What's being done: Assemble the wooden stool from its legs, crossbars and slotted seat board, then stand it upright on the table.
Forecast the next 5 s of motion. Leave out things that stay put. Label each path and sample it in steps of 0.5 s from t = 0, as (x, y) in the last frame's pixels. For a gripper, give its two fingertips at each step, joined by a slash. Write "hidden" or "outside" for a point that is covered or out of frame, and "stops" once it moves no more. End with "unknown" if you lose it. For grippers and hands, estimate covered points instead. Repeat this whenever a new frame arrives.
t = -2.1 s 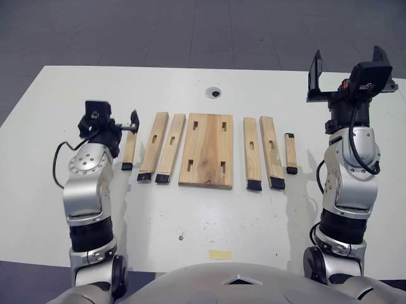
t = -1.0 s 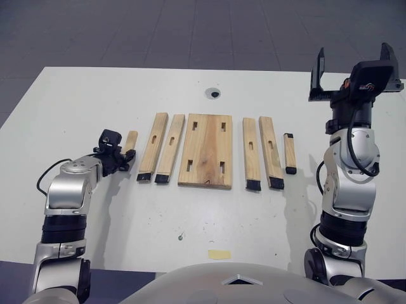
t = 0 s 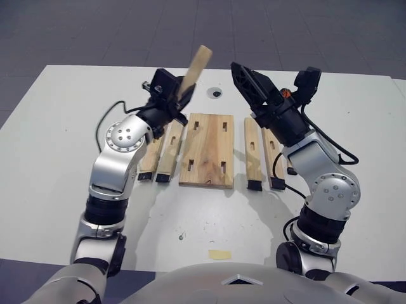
short wooden crossbar with one black end: (192, 76) (217, 101) (233, 116) (233, 115) (289, 129) (275, 128) stops
slotted wooden leg: (252, 154) (252, 154) (252, 154) (252, 154) (252, 154) (252, 154) (255, 154) (258, 153) (263, 153) stops
left gripper: (183, 78)/(195, 84) (210, 101)/(220, 110) (226, 114)/(235, 125) (225, 114)/(235, 124) (162, 84)/(187, 92) (153, 94)/(189, 99) (154, 97)/(191, 103) (155, 100)/(192, 106) stops
right gripper: (232, 63)/(237, 79) (234, 77)/(240, 94) (236, 88)/(243, 103) (238, 94)/(243, 103) (300, 112)/(306, 118) (284, 111)/(290, 117) (280, 112)/(287, 117) (276, 113)/(285, 117) (276, 115)/(286, 118) (278, 112)/(290, 115) (277, 92)/(299, 93)

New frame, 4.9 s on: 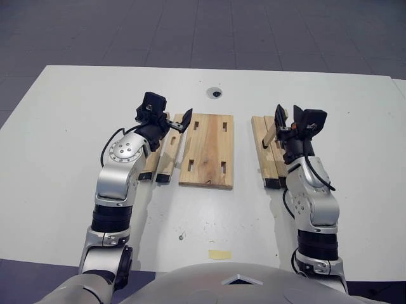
short wooden crossbar with one black end: (275, 129) (273, 129) (270, 129) (270, 129) (270, 129) (270, 129) (270, 129) (270, 129) (270, 129) (270, 129) (263, 130)
slotted wooden leg: (278, 152) (278, 152) (278, 152) (278, 152) (278, 152) (278, 152) (278, 152) (281, 151) (287, 149) stops
short wooden crossbar with two black ends: hidden (292, 154) (292, 154) (292, 154) (292, 154) (292, 154) (292, 154) (295, 153) (300, 153) stops
left gripper: (157, 102)/(192, 108) (156, 103)/(192, 109) (158, 105)/(193, 111) (159, 105)/(194, 112) (158, 107)/(193, 113) (156, 110)/(191, 116) (149, 116)/(186, 121) (145, 120)/(182, 124) (147, 121)/(184, 126) (149, 123)/(186, 128) (148, 119)/(185, 125)
right gripper: (278, 105)/(295, 106) (275, 45)/(314, 45) (276, 18)/(324, 19) (265, 48)/(307, 48) (252, 69)/(290, 67) (294, 31)/(336, 33) (274, 101)/(308, 100) (252, 166)/(282, 160) (259, 168)/(294, 159) (254, 170)/(285, 161) (259, 168)/(278, 161)

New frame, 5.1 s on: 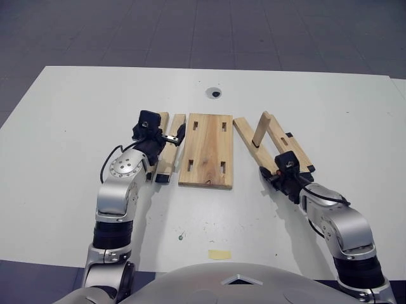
short wooden crossbar with one black end: (261, 130) (258, 73) (236, 89) (232, 98) (220, 114) (182, 131) (175, 122) (181, 120) (187, 120) (188, 129) (189, 141)
slotted wooden leg: (259, 151) (237, 91) (209, 100) (200, 102) (186, 103) (153, 124) (147, 121) (151, 120) (156, 117) (156, 122) (155, 129)
left gripper: (148, 118)/(185, 123) (208, 73)/(212, 69) (196, 64)/(209, 56) (188, 60)/(198, 57) (174, 66)/(184, 65) (140, 92)/(149, 92) (130, 89)/(139, 89) (134, 86)/(144, 86) (141, 82)/(153, 81) (141, 92)/(155, 91) (140, 106)/(155, 105)
right gripper: (260, 167)/(277, 161) (243, 123)/(263, 114) (225, 137)/(243, 124) (223, 142)/(240, 127) (224, 152)/(243, 133) (223, 178)/(245, 155) (222, 175)/(244, 152) (222, 172)/(246, 149) (223, 168)/(247, 147) (224, 166)/(249, 145) (226, 165)/(252, 144)

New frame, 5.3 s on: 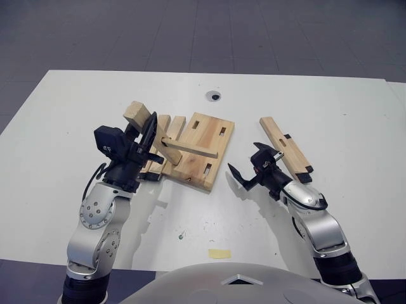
short wooden crossbar with one black end: (190, 148) (193, 145) (197, 141) (200, 137) (207, 136) (211, 136) (210, 136) (210, 136) (210, 136) (220, 142) (228, 145)
slotted wooden leg: (153, 148) (153, 147) (154, 146) (154, 145) (153, 145) (152, 145) (151, 145) (149, 144) (158, 87) (206, 64) (225, 75)
slotted wooden seat board: (200, 151) (203, 149) (206, 146) (209, 144) (212, 142) (213, 141) (212, 141) (212, 141) (212, 141) (215, 143) (217, 145)
slotted wooden leg: (154, 134) (158, 131) (161, 129) (164, 127) (171, 125) (175, 124) (174, 124) (174, 124) (174, 124) (183, 135) (190, 142)
left gripper: (140, 114)/(155, 113) (140, 88)/(165, 91) (141, 62)/(174, 69) (141, 35)/(183, 47) (110, 31)/(149, 33) (109, 72)/(142, 72) (137, 139)/(161, 145) (135, 146)/(151, 153) (144, 104)/(160, 111) (182, 81)/(197, 95) (198, 89)/(212, 104)
right gripper: (228, 163)/(254, 143) (226, 161)/(252, 141) (225, 159)/(251, 138) (223, 156)/(250, 136) (223, 158)/(249, 139) (223, 159)/(249, 141) (224, 159)/(250, 141) (225, 158)/(252, 140) (255, 100)/(283, 97) (261, 27)/(271, 47) (251, 26)/(259, 46)

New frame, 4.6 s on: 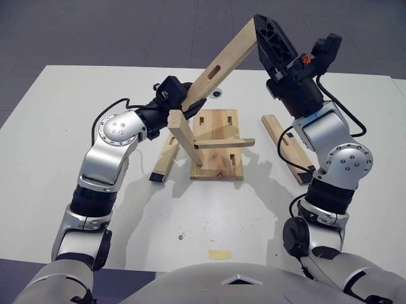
short wooden crossbar with one black end: (224, 144) (230, 146) (232, 146) (233, 147) (233, 147) (237, 144) (243, 140) (256, 130) (256, 130) (254, 128) (254, 127)
slotted wooden leg: (219, 69) (227, 76) (232, 79) (233, 79) (289, 71) (297, 89) (301, 104) (292, 110) (290, 113) (287, 110) (286, 107)
slotted wooden seat board: (216, 144) (218, 146) (218, 146) (218, 147) (218, 147) (220, 146) (224, 145) (232, 139) stops
slotted wooden leg: (186, 138) (191, 143) (193, 144) (194, 145) (194, 145) (200, 143) (208, 140) (224, 134) stops
left gripper: (192, 84)/(206, 99) (200, 91)/(213, 106) (204, 92)/(216, 109) (206, 92)/(219, 110) (161, 51)/(188, 80) (187, 89)/(203, 113) (210, 119)/(219, 138) (226, 113)/(239, 129) stops
right gripper: (256, 15)/(261, 39) (250, 29)/(258, 48) (246, 42)/(253, 53) (251, 47)/(257, 56) (313, 47)/(319, 54) (312, 68)/(321, 73) (308, 85)/(321, 89) (289, 94)/(310, 96) (287, 97)/(308, 98) (281, 93)/(304, 94) (279, 92)/(302, 92)

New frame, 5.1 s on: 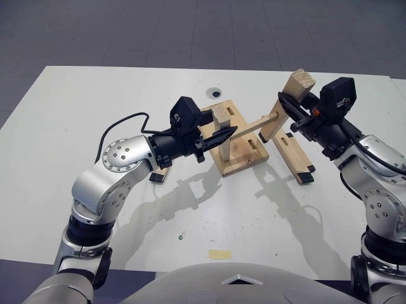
short wooden crossbar with one black end: (254, 127) (255, 125) (255, 123) (256, 124) (255, 127) (253, 128) (248, 129) stops
slotted wooden leg: (286, 107) (287, 106) (287, 103) (289, 104) (287, 109) (285, 111) (281, 111) stops
slotted wooden seat board: (230, 137) (229, 137) (231, 136) (231, 136) (230, 138) (227, 139) (221, 139) (220, 139) (219, 139) (218, 137) (221, 136)
slotted wooden leg: (223, 132) (224, 130) (224, 130) (225, 131) (224, 132) (222, 134) (217, 135) (217, 136) (215, 135) stops
left gripper: (224, 113)/(237, 127) (226, 110)/(240, 125) (225, 112)/(239, 127) (225, 111)/(238, 126) (226, 112)/(239, 127) (223, 113)/(239, 131) (215, 115)/(239, 142) (216, 120)/(243, 150) (214, 119)/(241, 149) (209, 116)/(235, 146) (204, 115)/(228, 144)
right gripper: (278, 92)/(301, 91) (282, 89)/(304, 89) (279, 89)/(303, 87) (285, 87)/(306, 86) (286, 92)/(305, 92) (284, 95)/(301, 95) (279, 98)/(295, 97) (277, 98)/(293, 96) stops

